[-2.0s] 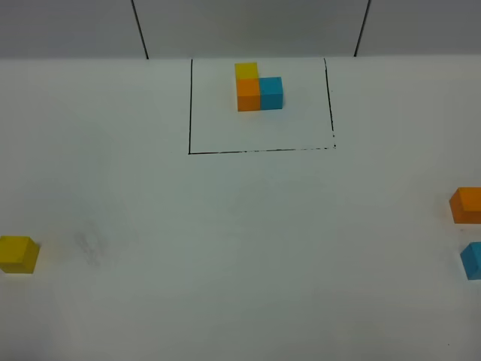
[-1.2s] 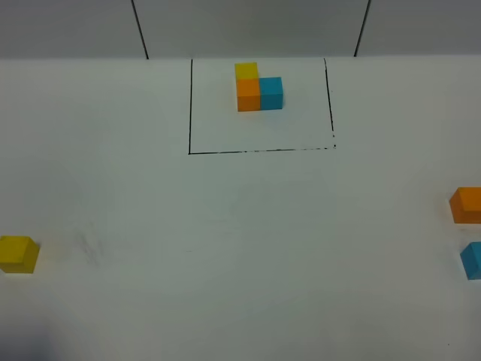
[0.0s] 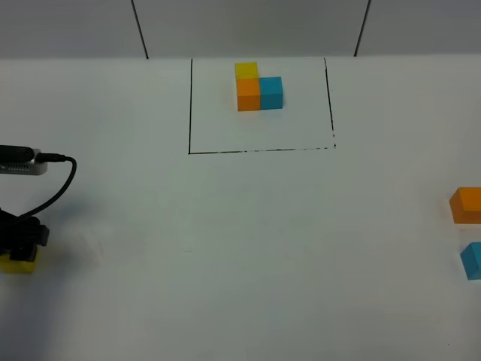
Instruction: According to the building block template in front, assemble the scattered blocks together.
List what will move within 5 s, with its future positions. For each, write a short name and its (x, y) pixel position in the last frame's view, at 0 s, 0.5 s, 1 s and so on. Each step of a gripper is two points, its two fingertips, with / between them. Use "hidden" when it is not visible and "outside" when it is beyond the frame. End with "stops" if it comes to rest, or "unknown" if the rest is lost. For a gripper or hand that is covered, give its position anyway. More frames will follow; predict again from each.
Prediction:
yellow block: (18, 254) (18, 254) (18, 254) (20, 252) (77, 195) (180, 160) (263, 154) (262, 163) (265, 166) stops
left gripper: (21, 259)/(27, 230) (25, 262)/(30, 234) (25, 259)/(30, 235) (21, 263)/(28, 242) (69, 205)/(85, 188) (182, 170)/(177, 150) (262, 168)/(263, 144) (260, 178)/(262, 154) (261, 180)/(264, 156) stops

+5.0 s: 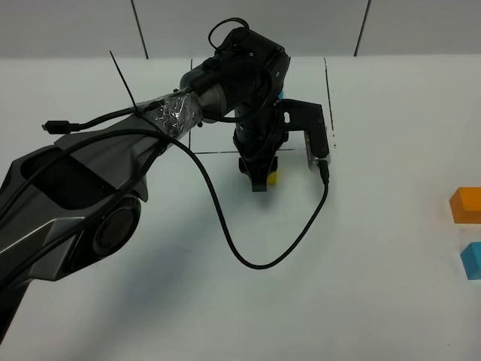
left gripper: (259, 182)/(262, 158) (266, 158)/(277, 139) (81, 120)/(93, 99) outside outside outside outside outside outside outside outside

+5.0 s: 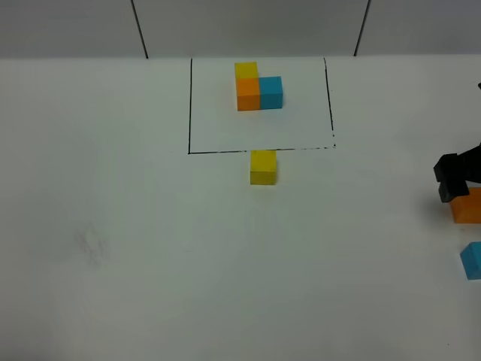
orange block: (469, 205) (469, 205) (456, 205) (404, 202) (351, 199) (308, 199) (277, 203) (265, 201) (265, 198) stops
right gripper: (447, 199)/(479, 188) (448, 207)/(479, 194) (434, 214)/(469, 203) (384, 214)/(418, 207) (334, 214)/(367, 211) (292, 215)/(325, 214) (262, 217)/(293, 216) (250, 215)/(280, 213) (250, 213)/(281, 209) stops

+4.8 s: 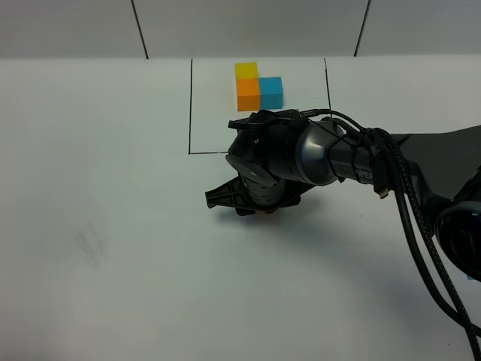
right gripper: (252, 211)/(283, 205) (252, 209)/(283, 205) (250, 208)/(281, 204) (249, 207)/(280, 203) (248, 205)/(279, 202) (247, 205)/(279, 203) (231, 192)/(297, 187) (336, 198)/(406, 184) (447, 234)/(477, 226) (466, 252)/(479, 245) (470, 259)/(479, 252)

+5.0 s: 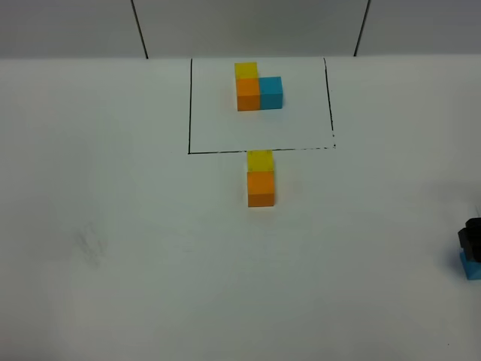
blue block: (479, 260) (479, 260) hidden hidden (386, 179) (350, 182) (308, 187) (298, 188) (293, 186) (290, 187) (287, 189)
right gripper: (470, 259)/(479, 252) (465, 267)/(479, 260) (468, 272)/(479, 260) (477, 275)/(479, 254) (435, 237)/(434, 209) (365, 203)/(359, 173) (326, 206)/(318, 176) (313, 207)/(308, 177) (307, 206)/(303, 176) (305, 207)/(300, 177) (302, 208)/(298, 179)

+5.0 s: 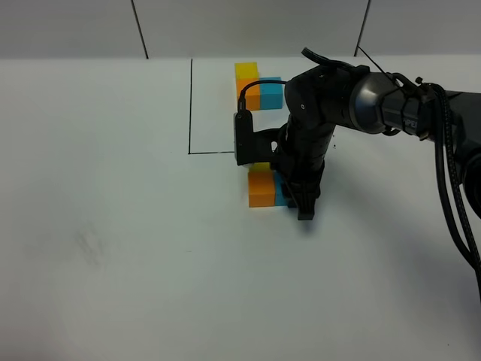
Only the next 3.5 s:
right gripper: (302, 208)/(298, 179) (300, 210)/(295, 180) (297, 214)/(293, 178) (329, 171)/(343, 154) (348, 146)/(373, 140) outside outside outside

